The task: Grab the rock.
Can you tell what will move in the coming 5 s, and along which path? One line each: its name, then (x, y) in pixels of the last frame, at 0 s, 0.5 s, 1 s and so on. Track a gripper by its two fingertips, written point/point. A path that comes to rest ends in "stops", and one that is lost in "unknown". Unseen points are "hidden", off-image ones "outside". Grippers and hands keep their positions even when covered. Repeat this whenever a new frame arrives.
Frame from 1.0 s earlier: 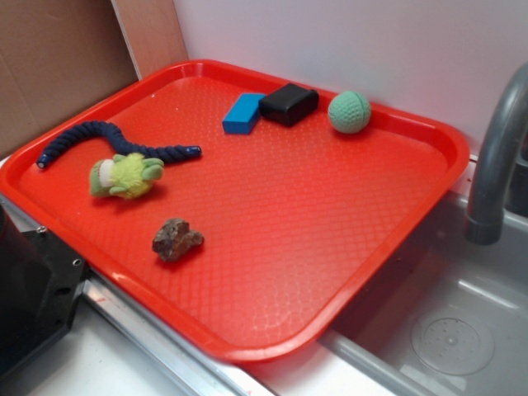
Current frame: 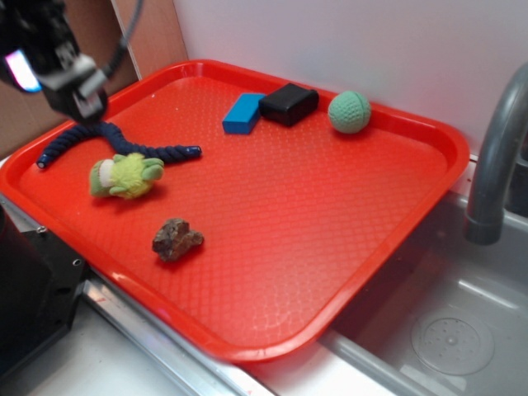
brown rock: (177, 239) (176, 240) (175, 241) (160, 244) (161, 246) (142, 250) (161, 247) (161, 247) (163, 250) (146, 252) (147, 255)
robot's right gripper: (49, 87)/(95, 110) (151, 169)/(190, 201) (159, 215)/(186, 250) (175, 233)/(205, 270) (184, 240)/(205, 269) (168, 180)/(186, 197) (120, 13)/(134, 16) (111, 91)/(135, 105) (134, 206)/(172, 233) (147, 231)/(180, 259) (145, 247)/(178, 277)

